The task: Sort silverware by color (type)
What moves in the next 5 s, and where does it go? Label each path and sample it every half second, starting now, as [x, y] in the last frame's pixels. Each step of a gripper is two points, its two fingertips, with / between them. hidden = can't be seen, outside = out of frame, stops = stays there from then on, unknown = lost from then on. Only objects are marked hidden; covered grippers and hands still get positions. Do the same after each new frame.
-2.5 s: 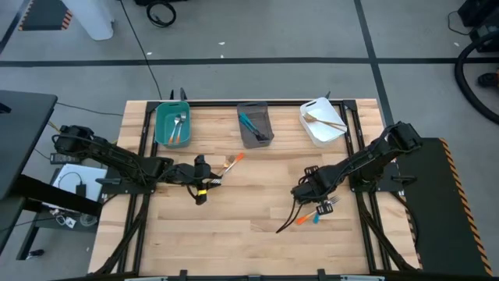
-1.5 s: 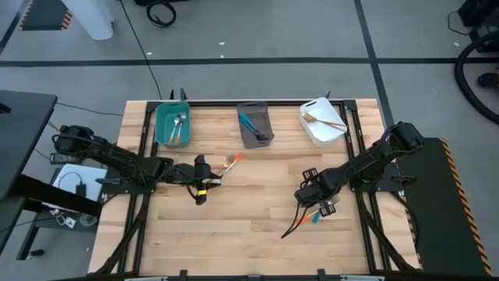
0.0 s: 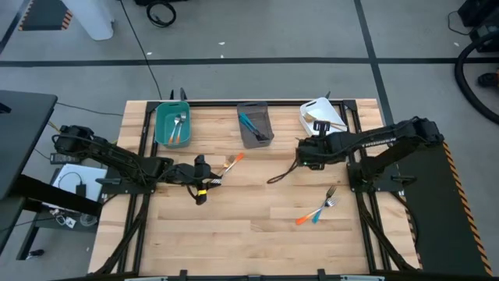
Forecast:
robot's left gripper: [220, 178]/[221, 185] [220, 178]/[221, 185] [220, 178]/[220, 185] [220, 178]/[220, 185] [220, 178]/[221, 184] [220, 178]/[221, 184] [220, 178]/[220, 184] [220, 178]/[220, 184] [215, 172]/[217, 177] [216, 171]/[218, 176] [219, 169]/[221, 173]
robot's right gripper: [312, 141]/[312, 140] [320, 129]/[320, 128] [322, 128]/[322, 128] [324, 126]/[324, 125] [320, 122]/[320, 122] [319, 121]/[320, 118] [316, 121]/[318, 116] [292, 133]/[295, 130] [272, 145]/[275, 141] [263, 158]/[265, 154] [258, 166]/[260, 161]

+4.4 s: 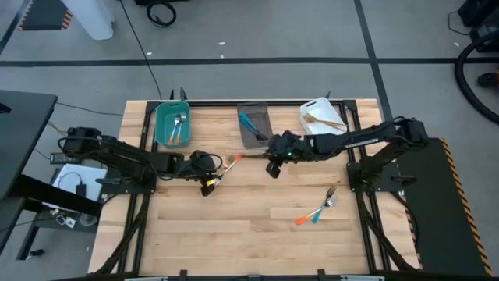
gold spoon: [221, 169] [222, 169] [223, 169] [226, 166] [230, 161] [230, 155] [229, 150] [230, 143] [234, 139] [243, 138] [247, 138]
robot's left gripper: [216, 172]/[218, 176] [219, 169]/[221, 173] [219, 168]/[220, 172] [218, 169]/[218, 170] [225, 160]/[225, 161] [235, 151]/[235, 152] [236, 141]/[236, 143] [232, 140]/[233, 141] [238, 135]/[239, 137] [248, 132]/[248, 134] [249, 131]/[249, 133]
robot's right gripper: [264, 156]/[266, 152] [258, 166]/[260, 161] [257, 168]/[259, 164] [257, 172]/[259, 168] [255, 170]/[257, 165] [251, 168]/[253, 163] [247, 158]/[249, 152] [240, 152]/[243, 144] [239, 150]/[242, 140] [240, 143]/[244, 133] [241, 135]/[245, 128]

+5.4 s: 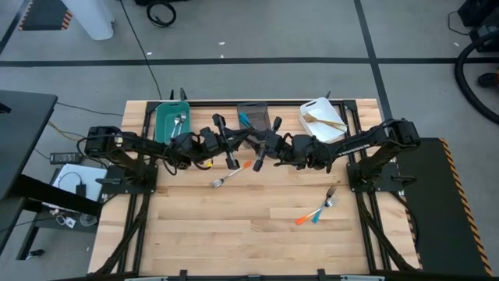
gold spoon: [248, 137] [249, 136] [252, 133] [255, 130] [263, 124] [271, 118] [289, 117] hidden hidden hidden hidden
robot's left gripper: [250, 132]/[250, 134] [252, 133]/[254, 139] [248, 135]/[251, 146] [247, 144]/[249, 155] [243, 152]/[245, 162] [236, 159]/[238, 169] stops
robot's right gripper: [242, 133]/[245, 128] [245, 130]/[246, 129] [250, 131]/[251, 129] [255, 131]/[256, 129] [263, 123]/[264, 122] [273, 118]/[274, 117] [287, 116]/[288, 114] [303, 115]/[303, 113] [315, 116]/[316, 115] [324, 121]/[325, 120] [328, 123]/[329, 121]

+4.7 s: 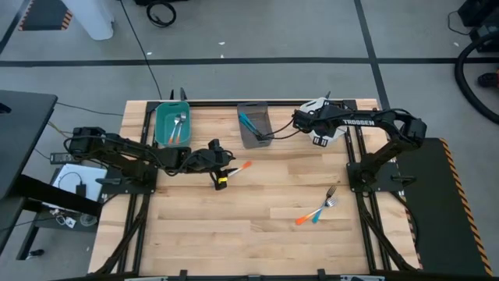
robot's left gripper: [235, 159]/[237, 169] [236, 159]/[238, 169] [237, 158]/[238, 168] [237, 158]/[239, 168] [237, 158]/[239, 168] [236, 159]/[238, 169] [231, 164]/[233, 174] [230, 166]/[232, 175] [231, 168]/[233, 177] [229, 170]/[232, 179] [228, 171]/[230, 179]
robot's right gripper: [327, 122]/[327, 120] [329, 125]/[329, 123] [327, 121]/[328, 120] [327, 121]/[328, 120] [326, 122]/[327, 120] [326, 121]/[329, 117] [314, 120]/[317, 116] [299, 132]/[302, 128] [289, 144]/[292, 139] [273, 156]/[275, 151] [262, 169]/[264, 163]

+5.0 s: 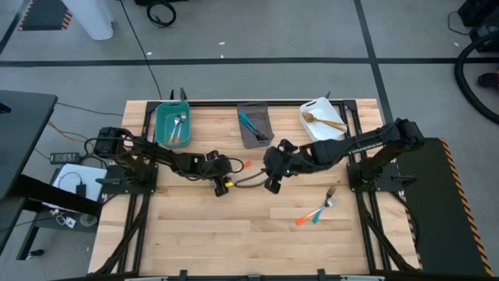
orange-handled fork: [232, 174] [232, 174] [230, 171] [226, 167] [223, 162] [209, 145] [194, 124] [182, 115] [177, 118] [176, 121] [176, 124]
robot's left gripper: [228, 171]/[230, 179] [224, 173]/[224, 176] [221, 174]/[221, 175] [218, 173]/[218, 173] [217, 166]/[218, 166] [210, 143]/[211, 144] [189, 124]/[190, 125] [177, 119]/[178, 119] [172, 123]/[173, 123] [171, 126]/[172, 127] [170, 126]/[176, 128]
robot's right gripper: [262, 169]/[264, 163] [260, 182]/[263, 176] [262, 186]/[264, 180] [262, 188]/[264, 182] [261, 186]/[263, 180] [264, 181]/[266, 176] [264, 182]/[266, 177] [266, 192]/[267, 186] [267, 197]/[268, 191] stops

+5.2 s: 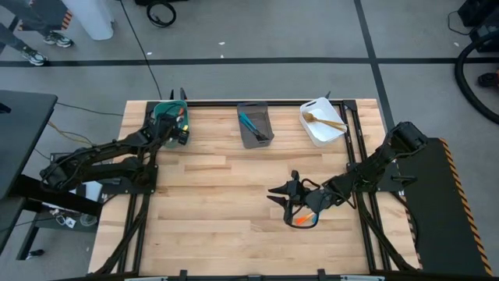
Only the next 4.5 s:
orange-handled fork: [317, 212] [317, 212] [317, 212] [317, 212] [317, 212] [316, 209] [313, 205] [306, 199] [300, 194] [298, 191]
robot's left gripper: [171, 124]/[177, 127] [183, 118]/[189, 122] [201, 134]/[206, 140] [207, 148]/[211, 155] [208, 151]/[211, 157] [210, 154]/[213, 161] [212, 158]/[214, 165] [215, 162]/[217, 169] [217, 168]/[219, 176] [224, 174]/[225, 182]
robot's right gripper: [267, 196]/[268, 191] [276, 202]/[277, 197] [306, 208]/[306, 202] [317, 213]/[316, 206] [323, 212]/[322, 207] [322, 210]/[322, 209] [322, 209]/[322, 208] [318, 207]/[318, 207] [307, 203]/[307, 203] [298, 199]/[298, 199]

